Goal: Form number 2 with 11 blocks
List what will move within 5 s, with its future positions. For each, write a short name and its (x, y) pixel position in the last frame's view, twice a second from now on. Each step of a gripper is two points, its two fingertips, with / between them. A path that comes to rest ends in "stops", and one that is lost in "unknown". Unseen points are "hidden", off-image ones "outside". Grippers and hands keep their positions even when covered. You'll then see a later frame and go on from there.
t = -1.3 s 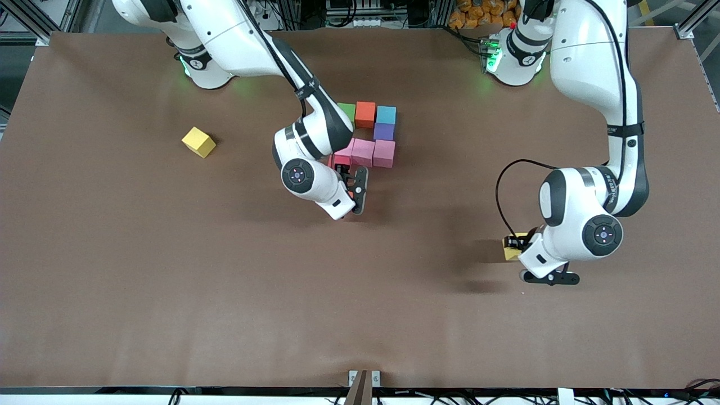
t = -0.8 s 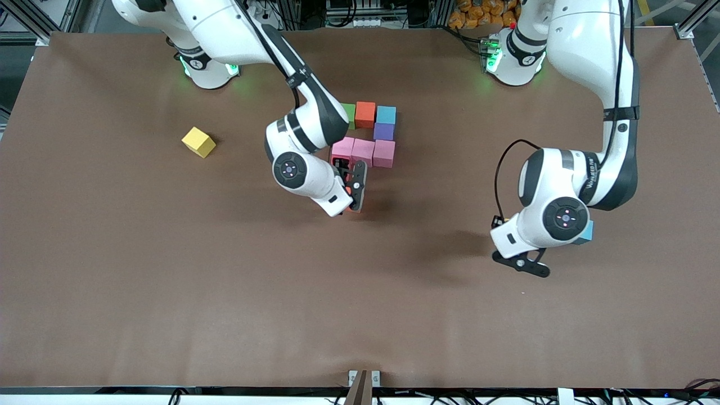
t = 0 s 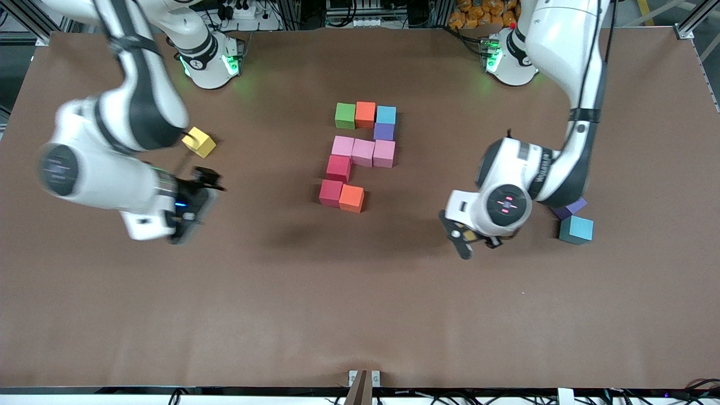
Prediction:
yellow block: (472, 232) (427, 212) (400, 202) (390, 200) (380, 198) stops
robot's left gripper: (472, 216)/(483, 234) (426, 199)/(432, 218) (397, 192)/(400, 210) (384, 189)/(384, 206) (380, 189)/(379, 206) (379, 193)/(379, 210) (376, 191)/(375, 207) (375, 187)/(374, 209) (372, 184)/(371, 210) (377, 180)/(378, 208) (441, 208)/(457, 239)
robot's right gripper: (204, 220)/(225, 190) (94, 180)/(129, 159) (79, 148)/(119, 139) (81, 143)/(121, 136) (80, 142)/(122, 134) (80, 142)/(121, 135) (78, 144)/(119, 137) (78, 144)/(119, 137) (77, 145)/(119, 138) (81, 142)/(123, 135) (90, 141)/(132, 133)

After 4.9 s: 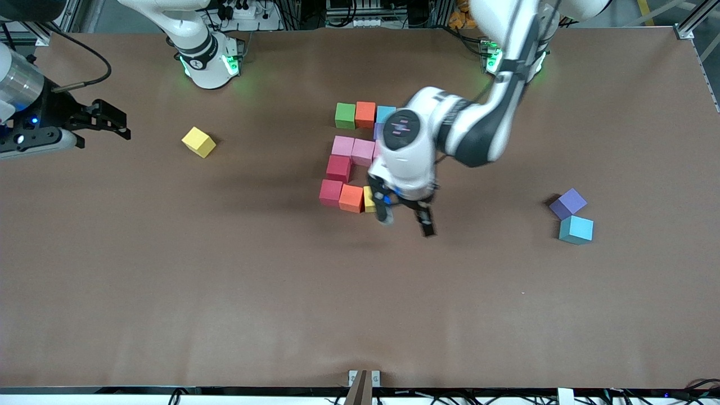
robot's left gripper: (419, 202)/(430, 232) (511, 213)/(540, 243) (585, 215)/(628, 239) (587, 197)/(634, 208) (571, 175)/(616, 172) (585, 161)/(628, 151) (583, 160)/(626, 150) (585, 157)/(630, 151) (590, 148)/(638, 146) (597, 153)/(646, 153) (601, 161)/(650, 160)

